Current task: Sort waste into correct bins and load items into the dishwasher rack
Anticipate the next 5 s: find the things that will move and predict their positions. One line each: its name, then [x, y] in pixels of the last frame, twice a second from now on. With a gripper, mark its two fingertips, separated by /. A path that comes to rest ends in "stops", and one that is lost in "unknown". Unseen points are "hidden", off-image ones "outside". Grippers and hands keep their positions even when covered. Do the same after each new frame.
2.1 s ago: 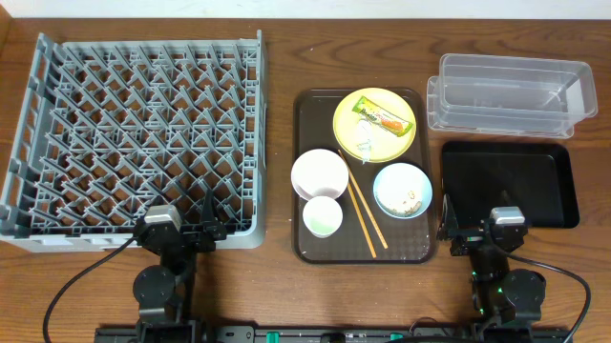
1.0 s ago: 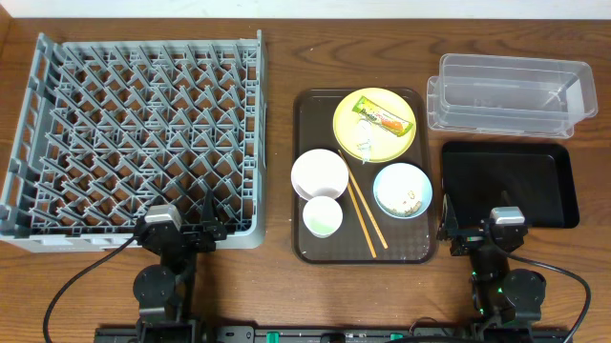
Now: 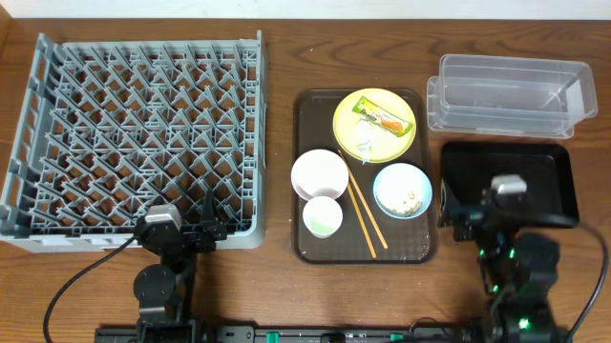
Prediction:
crumpled white napkin: [364, 139] [364, 139] [364, 139] [364, 139] [364, 131] hidden [471, 116] stops
robot's right gripper: [445, 180]/[497, 176] [410, 140]/[457, 130] [374, 114]/[411, 103] [356, 147]/[374, 144] [369, 145]/[369, 145] [448, 71]/[453, 71] [473, 75]/[502, 87] [427, 76]/[455, 80] [360, 127]/[384, 110] [384, 129]/[384, 129] [403, 83]/[403, 83]

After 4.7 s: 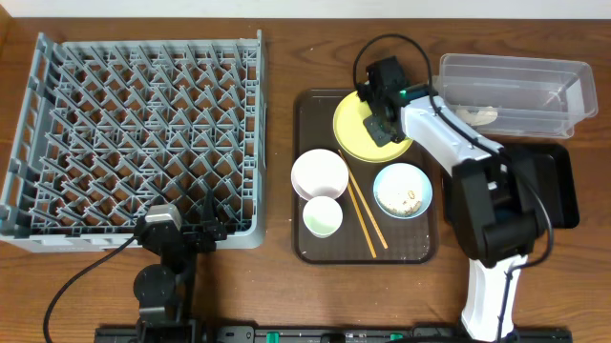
light blue bowl: [402, 191] [402, 191] [402, 191] [402, 191] [402, 191] [403, 194] [405, 201] [420, 185] [435, 168] [451, 166] [461, 165]
rice and food scraps: [402, 197] [402, 197] [402, 197] [402, 197] [402, 197] [403, 200] [406, 208] [421, 192] [437, 176] [455, 179] [469, 187]
robot's right gripper: [388, 125]/[388, 125] [442, 74]/[442, 74] [494, 79]/[499, 82] [470, 83]/[484, 89] [411, 134]/[429, 133] [375, 178]/[391, 174] [378, 209]/[378, 209] [377, 188]/[377, 188] [409, 154]/[409, 154] [448, 154]/[448, 154] [455, 157]/[455, 157]

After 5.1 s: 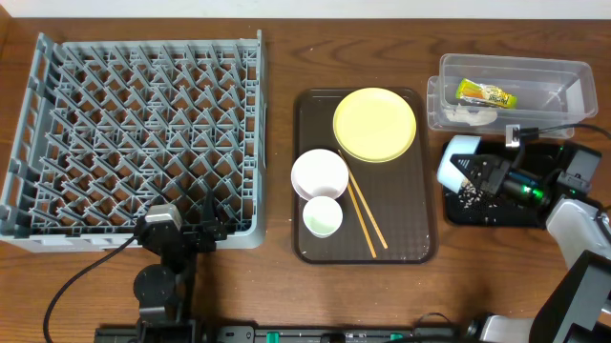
light blue bowl: [458, 163] [461, 157] [482, 156] [495, 158] [506, 155] [512, 152] [513, 148] [511, 149] [508, 153] [507, 152] [507, 149]
rice and food scraps: [468, 189] [464, 190] [467, 185] [474, 185] [478, 185] stops
robot's right gripper: [453, 158]/[453, 158] [458, 157]/[458, 157] [478, 156]/[478, 156] [492, 158]/[492, 158] [492, 158]/[492, 158] [510, 145]/[510, 145] [509, 144]/[509, 144] [508, 144]/[508, 144] stops

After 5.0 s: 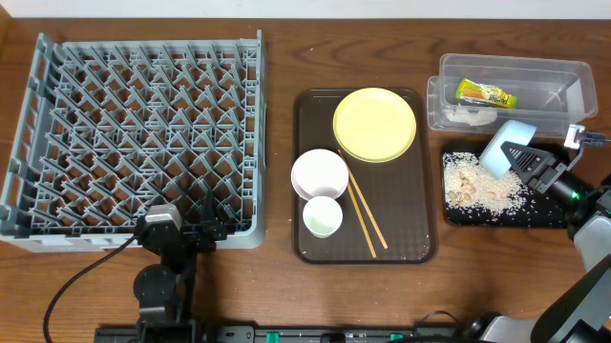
light blue bowl: [507, 149] [467, 131] [427, 113] [397, 108] [376, 125] [364, 135] stops
white cup: [323, 216] [323, 216] [323, 216] [322, 217] [321, 221] [321, 224] [320, 226] [319, 229] [319, 230] [323, 238] [325, 240]
pale pink bowl: [320, 174] [320, 174] [320, 174] [319, 175] [317, 178] [317, 181] [318, 183] stops
robot's left gripper: [165, 198]/[211, 192] [165, 198]/[211, 192] [165, 198]/[211, 192] [165, 198]/[211, 192] [165, 198]/[211, 192] [165, 198]/[211, 192] [165, 198]/[211, 193] [172, 207]/[216, 200] [160, 203]/[207, 192] [168, 211]/[214, 196] [169, 209]/[214, 195]
robot's right gripper: [504, 144]/[504, 144] [436, 134]/[436, 134] [372, 140]/[372, 140] [376, 126]/[376, 126] [346, 151]/[352, 147] [329, 155]/[346, 144] [359, 161]/[377, 151] [333, 214]/[346, 204] [334, 221]/[346, 213] [336, 227]/[337, 227] [342, 227]/[342, 227]

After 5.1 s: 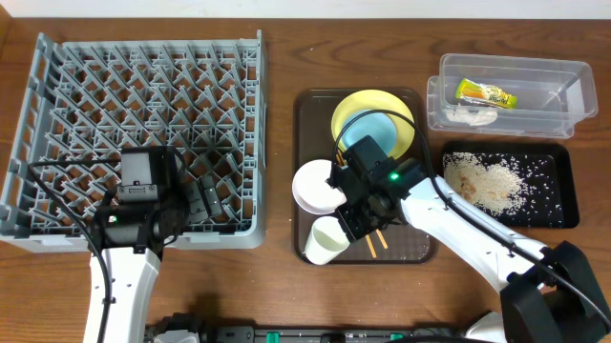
white cup: [326, 240] [326, 237] [326, 197] [327, 150] [319, 145] [319, 141] [324, 136] [326, 131] [327, 127] [316, 116] [314, 113]
robot's left gripper: [169, 208]/[214, 194] [169, 206]/[214, 192] [179, 195]/[220, 182] [241, 132]/[263, 120] [279, 125]/[281, 106] [312, 144]/[315, 122] [315, 137]/[316, 119] [315, 137]/[316, 116] [319, 141]/[320, 123] [327, 147]/[329, 132] [325, 142]/[327, 132]
robot's right gripper: [344, 229]/[344, 229] [346, 232]/[346, 232] [348, 174]/[348, 174] [346, 139]/[346, 139] [342, 131]/[342, 131] [341, 125]/[341, 125] [341, 124]/[341, 124] [341, 119]/[341, 119] [341, 115]/[341, 115] stops

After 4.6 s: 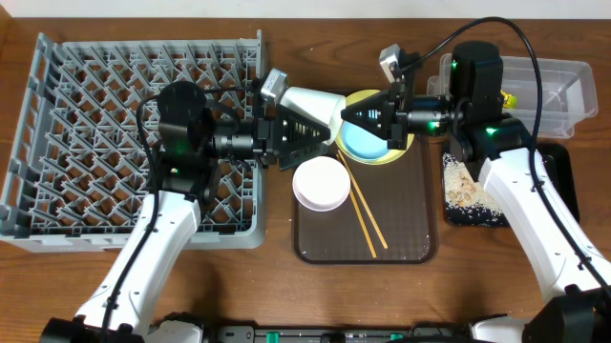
white cup: [314, 113] [314, 113] [314, 114] [313, 118] [312, 125] [318, 149] [330, 182] [328, 196] stops
pale pink bowl: [322, 184] [322, 184] [322, 184] [322, 184] [322, 184] [322, 184] [322, 184] [326, 194] stops
robot's left gripper: [327, 146]/[329, 133] [319, 137]/[321, 126] [296, 122]/[297, 113] [295, 118]/[297, 109] [301, 119]/[304, 111] [309, 124]/[311, 112] [309, 124]/[311, 112] [309, 124]/[311, 112] [307, 130]/[312, 120] [267, 144]/[290, 130] [211, 155]/[249, 141]
robot's right gripper: [342, 113]/[342, 113] [343, 111]/[343, 111] [344, 110]/[344, 110] [343, 113]/[343, 113] [342, 115]/[342, 115] [342, 114]/[342, 114] [343, 114]/[343, 114] [342, 115]/[343, 114] [348, 129]/[352, 126] [349, 151]/[359, 147] [338, 194]/[349, 192]

